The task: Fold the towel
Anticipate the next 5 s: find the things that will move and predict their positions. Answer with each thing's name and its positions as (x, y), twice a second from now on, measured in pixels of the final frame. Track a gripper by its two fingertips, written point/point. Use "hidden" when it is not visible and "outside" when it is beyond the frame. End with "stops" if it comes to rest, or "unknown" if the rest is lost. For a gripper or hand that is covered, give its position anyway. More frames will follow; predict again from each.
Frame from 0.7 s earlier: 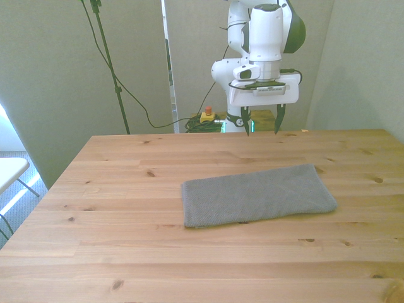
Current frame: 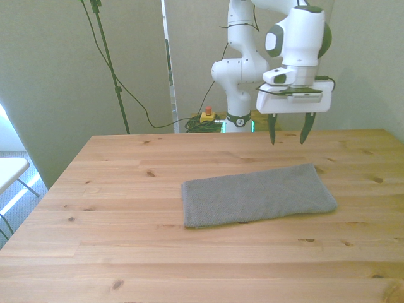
gray towel: (256, 196) (256, 196) (256, 196) (256, 196) (256, 196) (256, 195) (256, 192) (243, 187) (220, 189) (203, 195) (199, 199)
gripper: (275, 143)/(301, 142) (302, 154)/(326, 158) (301, 167)/(324, 172) (294, 169)/(316, 176) (291, 170)/(314, 177) (293, 172)/(309, 177) (289, 161)/(296, 163) (253, 141)/(253, 142) (218, 137)/(218, 137) (189, 145)/(189, 145) (181, 164)/(181, 164)

